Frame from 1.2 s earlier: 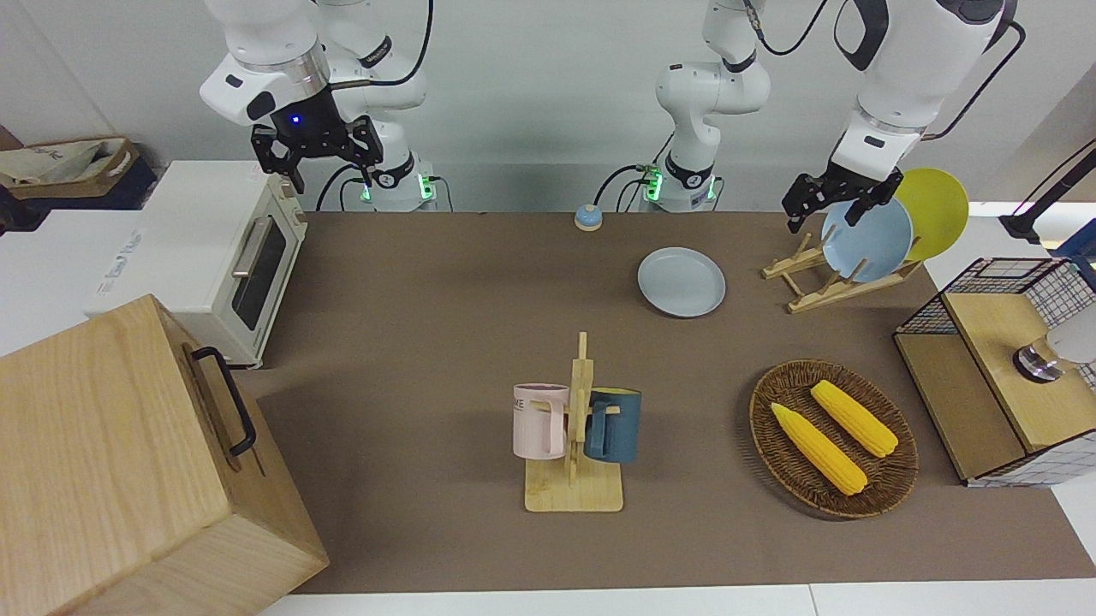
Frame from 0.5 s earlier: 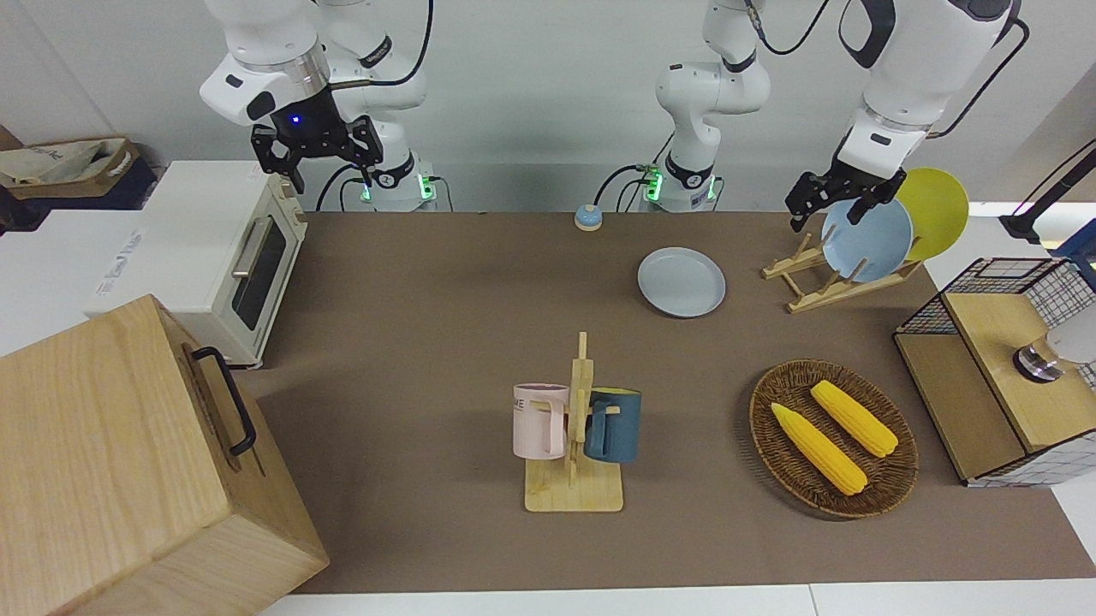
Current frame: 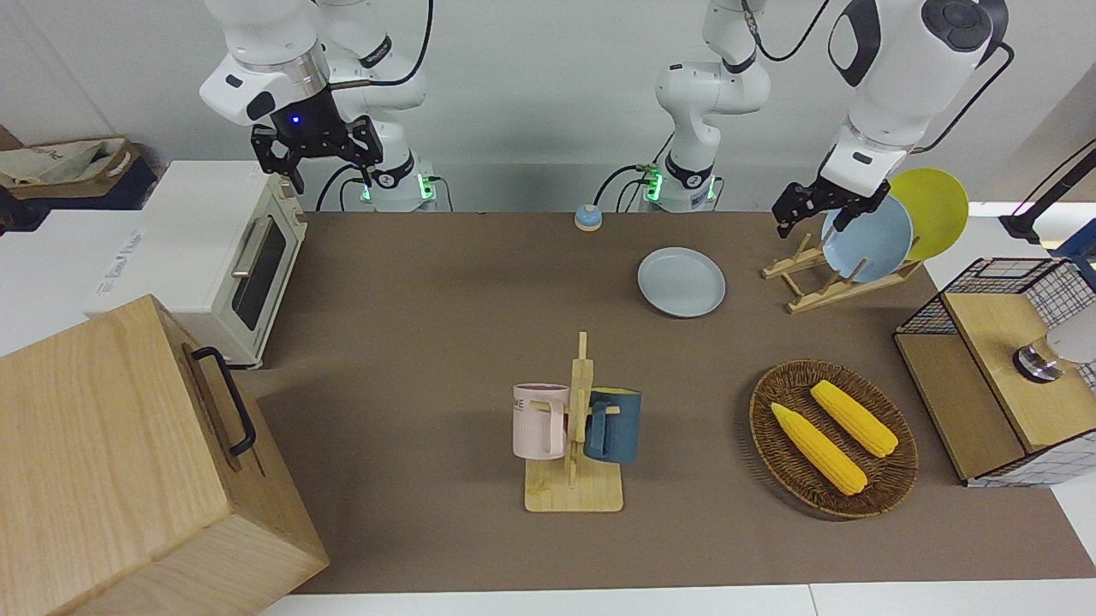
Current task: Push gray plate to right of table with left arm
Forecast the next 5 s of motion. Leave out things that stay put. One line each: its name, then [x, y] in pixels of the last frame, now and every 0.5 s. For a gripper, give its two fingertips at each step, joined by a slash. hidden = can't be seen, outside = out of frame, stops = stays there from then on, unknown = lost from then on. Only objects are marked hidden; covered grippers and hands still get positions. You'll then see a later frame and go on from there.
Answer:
gray plate: [682, 282] [682, 282] [682, 282] [682, 282] [682, 282] [682, 284] [683, 288] [680, 292] [666, 298] [652, 304] [628, 309]
robot's left gripper: [784, 233]/[836, 227] [765, 241]/[814, 235] [746, 259]/[791, 254] [724, 266]/[764, 262] [708, 280]/[746, 275] [704, 292]/[738, 287] [720, 293]/[725, 292] [721, 292]/[723, 292] [721, 292]/[723, 292] [709, 295]/[711, 295] [663, 301]/[665, 300]

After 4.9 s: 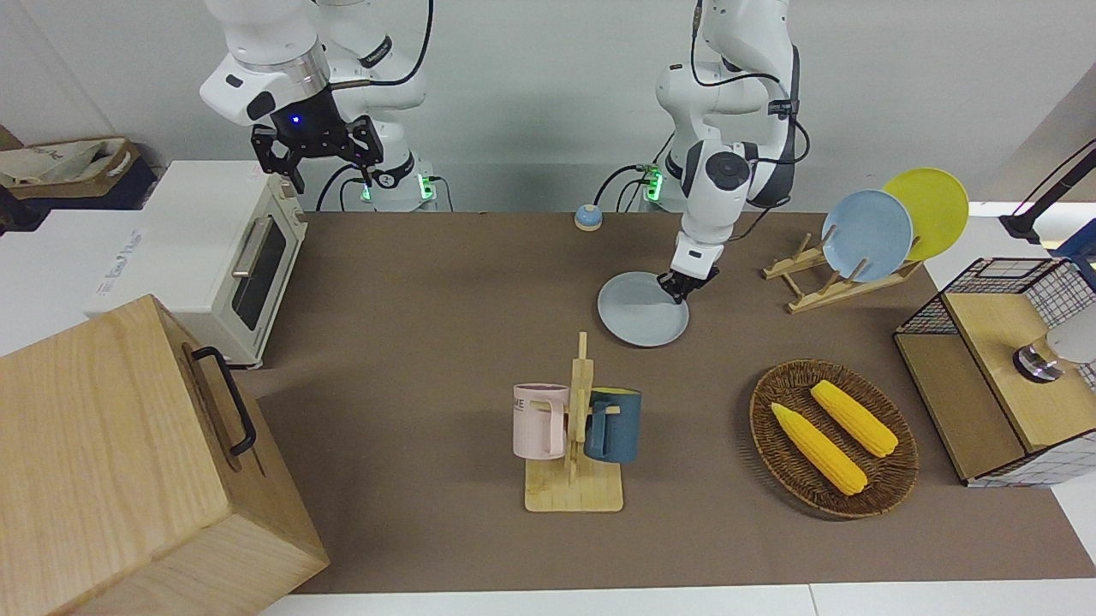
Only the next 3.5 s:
gray plate: [642, 308] [586, 311] [527, 306] [498, 305] stops
robot's left gripper: [678, 301]/[679, 300] [620, 300]/[622, 300] [561, 291]/[563, 290] [532, 289]/[534, 288] [531, 290]/[540, 286] [529, 291]/[566, 278] [592, 273]/[637, 264] [715, 236]/[763, 226]

